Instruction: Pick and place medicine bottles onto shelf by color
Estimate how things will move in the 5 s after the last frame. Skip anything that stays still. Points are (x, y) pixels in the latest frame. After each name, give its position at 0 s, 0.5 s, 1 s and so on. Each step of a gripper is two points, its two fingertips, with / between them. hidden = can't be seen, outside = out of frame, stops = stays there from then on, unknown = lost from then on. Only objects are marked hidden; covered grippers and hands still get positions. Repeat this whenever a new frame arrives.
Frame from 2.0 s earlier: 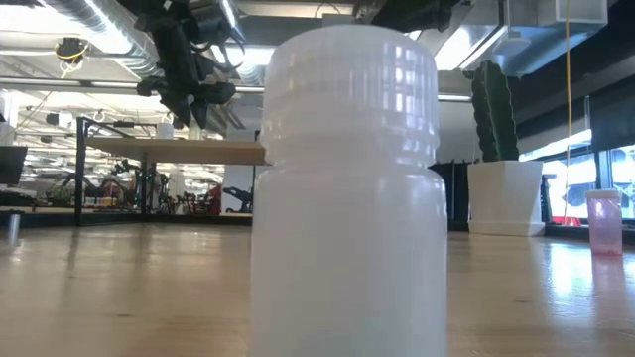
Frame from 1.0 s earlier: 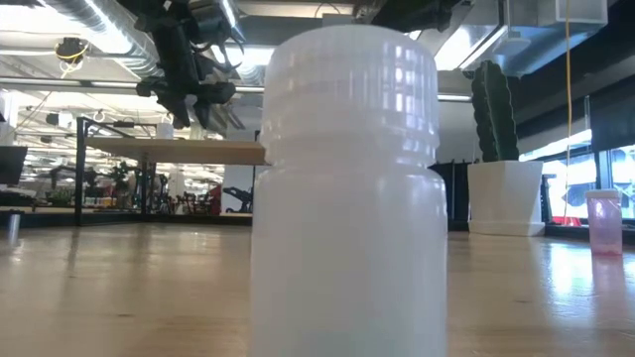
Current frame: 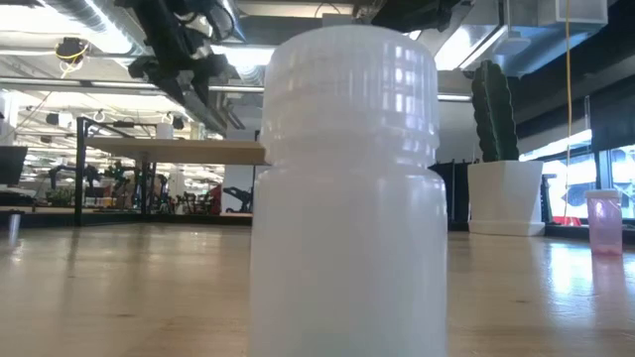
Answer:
robot's left gripper: (186, 101)/(207, 100) (197, 51)/(211, 45) (206, 18)/(202, 0) (170, 11)/outside (162, 3)/outside (159, 2)/outside stops
robot's right gripper: (372, 28)/(376, 37) (372, 28)/(376, 37) (372, 28)/(376, 37) (371, 28)/(376, 36) (370, 11)/(370, 26) (367, 21)/(359, 42) (358, 85)/(343, 100) (335, 173)/(324, 175) (331, 202)/(321, 199) (328, 201)/(323, 200) (298, 152)/(299, 156)

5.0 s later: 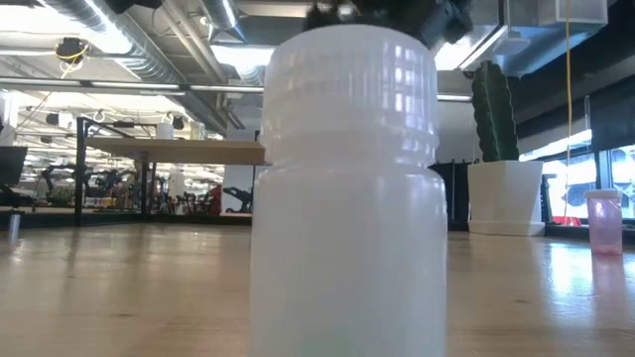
robot's left gripper: (158, 4)/outside (159, 5)/outside (171, 11)/outside (195, 2)/outside (216, 24)/(222, 14) (222, 28)/(230, 19) (221, 29)/(229, 19) (221, 29)/(229, 20) (221, 29)/(229, 19) (218, 28)/(228, 22) (216, 27)/(227, 22)
robot's right gripper: (298, 152)/(299, 156) (274, 52)/(279, 62) (283, 44)/(289, 51) (283, 44)/(288, 50) (281, 39)/(284, 45) (291, 73)/(295, 76) (298, 116)/(303, 117) (299, 124)/(303, 124) stops

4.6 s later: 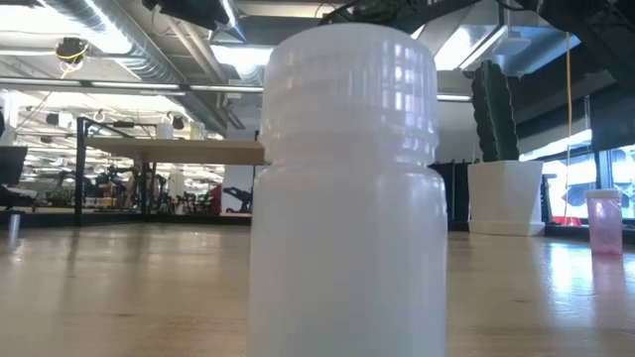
robot's left gripper: (216, 28)/(228, 22) (216, 27)/(227, 22) (216, 27)/(227, 22) (216, 27)/(227, 22) (216, 27)/(227, 22) (216, 27)/(227, 22) (215, 25)/(226, 20) (187, 32)/(193, 16) (110, 28)/outside outside outside
robot's right gripper: (302, 127)/(306, 127) (301, 127)/(306, 127) (301, 127)/(306, 127) (301, 127)/(307, 128) (301, 126)/(306, 127) (301, 123)/(307, 124) (302, 93)/(308, 96) (305, 40)/(305, 46) outside outside outside

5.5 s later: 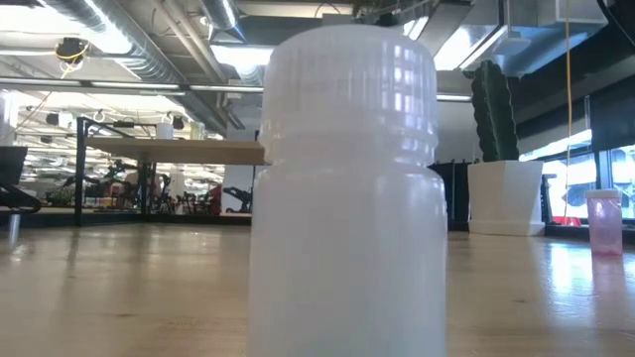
pink pill bottle with white cap: hidden hidden hidden hidden hidden (59, 71) (93, 101) (150, 150) (207, 199) (205, 206) (207, 211)
robot's left gripper: outside outside outside outside outside outside (149, 120)/(144, 116) (204, 156)/(201, 154) (208, 191)/(204, 191) (208, 198)/(204, 199) (211, 197)/(205, 200)

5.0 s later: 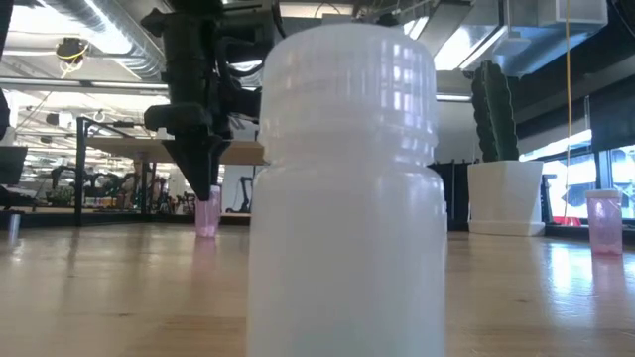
pink pill bottle with white cap: (207, 211) (202, 211) (202, 211) (202, 211) (202, 211) (202, 211) (202, 211) (202, 211) (203, 211) (204, 211) (215, 194)
robot's left gripper: (211, 197)/(205, 200) (205, 192)/(199, 192) (213, 115)/(212, 107) (194, 34)/(194, 19) (181, 13)/outside (178, 9)/outside (176, 12)/outside (176, 12)/outside (174, 14)/outside stops
robot's right gripper: outside outside outside outside/(293, 7) (237, 71)/(233, 77) (210, 150)/(204, 147) (197, 161)/(193, 158) (198, 178)/(194, 177) (201, 202)/(197, 200) (203, 203)/(203, 202) (214, 181)/(215, 183)

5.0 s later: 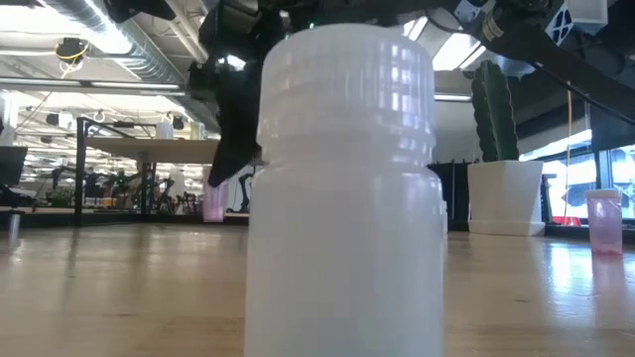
pink pill bottle with white cap: (215, 194) (228, 113) (255, 65) hidden hidden hidden hidden hidden hidden hidden hidden
robot's left gripper: (173, 16)/outside (171, 19)/(168, 2) (171, 20)/(169, 2) (175, 22)/(174, 5) (177, 22)/(177, 7) (177, 23)/(177, 7) (178, 24)/(179, 8) (178, 24)/(179, 9) (184, 25)/(187, 14) stops
robot's right gripper: (214, 181)/(215, 183) (227, 98)/(231, 105) (252, 61)/(258, 67) (267, 76)/(272, 79) (265, 79)/(270, 81) (262, 101)/(266, 103) (264, 112)/(269, 113) (261, 117)/(266, 118) (261, 118)/(266, 118) stops

